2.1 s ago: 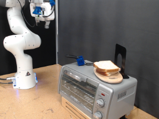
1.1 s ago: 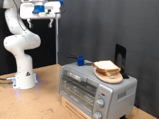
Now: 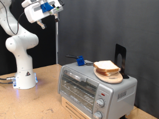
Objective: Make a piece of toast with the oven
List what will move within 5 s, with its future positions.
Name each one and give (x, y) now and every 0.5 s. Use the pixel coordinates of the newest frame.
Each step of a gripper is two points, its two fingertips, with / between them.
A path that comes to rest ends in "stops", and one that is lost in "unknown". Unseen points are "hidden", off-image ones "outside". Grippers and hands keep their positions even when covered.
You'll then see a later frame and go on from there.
glass toaster oven door: (78, 89) (78, 89) (78, 89) (78, 89) (78, 89) (78, 89) (78, 89) (78, 89) (78, 90) (77, 90) (74, 92)
gripper: (45, 28)/(56, 22) (51, 22)/(61, 14) (52, 22)/(61, 13) (52, 31)/(61, 19) (52, 36)/(61, 24) (55, 51)/(66, 39) (55, 60)/(66, 50) (55, 67)/(66, 57) (60, 75)/(71, 65) (57, 82)/(69, 73) (49, 93)/(62, 84)

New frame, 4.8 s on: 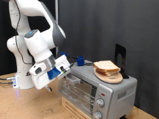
glass toaster oven door: (75, 91) (73, 93) (73, 93) (77, 90) stops
gripper: (53, 89)/(65, 80) (45, 95)/(58, 86) (48, 90)/(60, 79) (47, 86)/(59, 75) (51, 84)/(63, 73) (60, 76)/(71, 66) (56, 81)/(67, 72) (44, 89)/(57, 80) (44, 88)/(56, 78) (55, 75)/(65, 64) (57, 76)/(68, 66)

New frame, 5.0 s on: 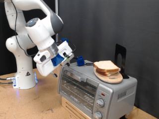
glass toaster oven door: (78, 89) (77, 90) (73, 93) (69, 99) (66, 104) (64, 110) (63, 113) stops
gripper: (57, 76)/(68, 66) (52, 81)/(64, 72) (45, 85)/(58, 77) (35, 91)/(50, 83) (25, 100)/(41, 94) (23, 111)/(40, 105) (22, 113)/(38, 107) (20, 109)/(37, 101) (32, 94)/(46, 82) (39, 83)/(50, 70) (46, 70)/(57, 57)

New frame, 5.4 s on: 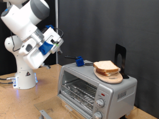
gripper: (50, 67)/(60, 55) (61, 53)/(68, 45) (67, 48)/(71, 42) (76, 36)/(74, 33) (76, 31)/(76, 28) (76, 35)/(74, 32) (73, 44)/(72, 41) (73, 51)/(71, 47) (76, 54)/(74, 50) (78, 59)/(76, 55) (81, 61)/(78, 57)

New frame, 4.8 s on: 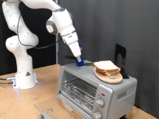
spatula with blue grip block: (81, 61) (81, 61) (81, 61) (81, 61) (80, 61) (80, 61) (80, 56) (80, 51) (75, 48) (67, 47) (57, 51)
gripper: (80, 61)/(77, 57) (81, 62)/(79, 58) (80, 64)/(78, 59) (81, 64)/(78, 59) (80, 64)/(78, 60) (80, 63)/(78, 61) (79, 58)/(78, 56) (79, 53)/(78, 51) (70, 50)/(72, 48) (65, 50)/(67, 47) (52, 55)/(56, 52)

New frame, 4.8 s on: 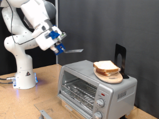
spatula with blue grip block: (62, 49) (50, 55) (51, 54) (56, 56) (60, 58) (65, 59) (71, 61) (74, 60) (74, 57) (75, 57) (76, 58)
gripper: (58, 52)/(62, 49) (46, 59)/(50, 56) (47, 57)/(51, 53) (45, 57)/(49, 52) (53, 58)/(57, 54) (62, 62)/(66, 58) (68, 64)/(71, 60) (71, 63)/(74, 58) (70, 59)/(72, 55) (70, 59)/(73, 55) (72, 60)/(75, 56)

